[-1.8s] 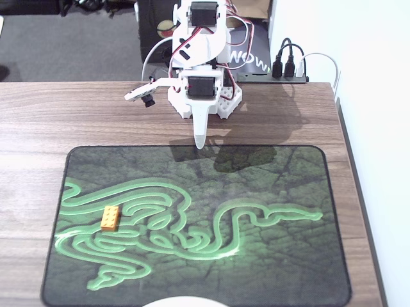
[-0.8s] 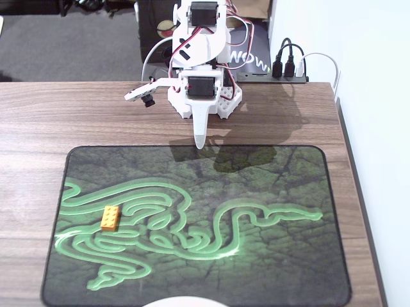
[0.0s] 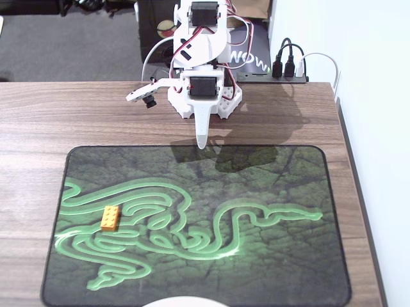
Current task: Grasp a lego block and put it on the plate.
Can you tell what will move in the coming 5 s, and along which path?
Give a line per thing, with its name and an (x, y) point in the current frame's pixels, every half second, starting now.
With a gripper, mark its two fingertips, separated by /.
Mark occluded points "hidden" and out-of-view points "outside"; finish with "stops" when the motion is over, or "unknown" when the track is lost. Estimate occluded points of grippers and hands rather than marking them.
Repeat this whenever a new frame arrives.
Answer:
gripper: (202, 148)/(202, 148) (202, 148)/(202, 148) (201, 151)/(201, 151) (181, 146)/(181, 146) (160, 138)/(160, 138) (126, 132)/(126, 132) (94, 141)/(94, 141) (90, 169)/(90, 169) (98, 182)/(131, 186) (90, 196)/(126, 202) (103, 217)/(138, 222)

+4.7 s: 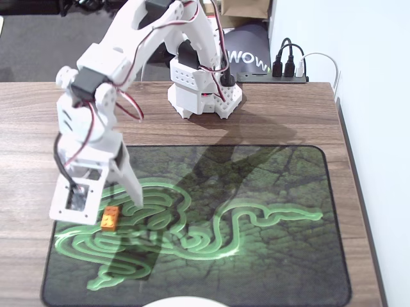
orange lego block: (110, 217) (110, 217) (110, 217) (109, 218) (125, 214) (152, 208) (176, 206) (187, 220) (196, 237) (197, 271) (199, 306)
gripper: (91, 205)/(127, 211) (104, 221)/(140, 225) (104, 223)/(133, 227) (103, 225)/(113, 226) (101, 223)/(109, 224) (130, 207)/(139, 207) (171, 211)/(181, 211) (188, 220)/(198, 220) (193, 246)/(204, 246) (202, 289)/(212, 289) outside

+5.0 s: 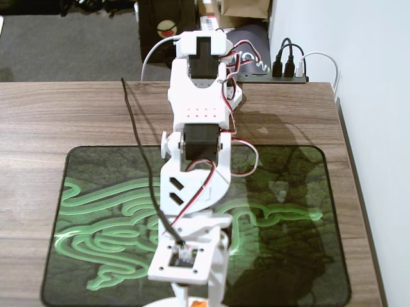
gripper: outside outside outside outside (182, 261)/(183, 262) (197, 203)/(197, 203) (201, 172)/(202, 172) (201, 162)/(201, 162) (201, 152)/(201, 152) (201, 148)/(201, 148) (201, 148)/(201, 148)

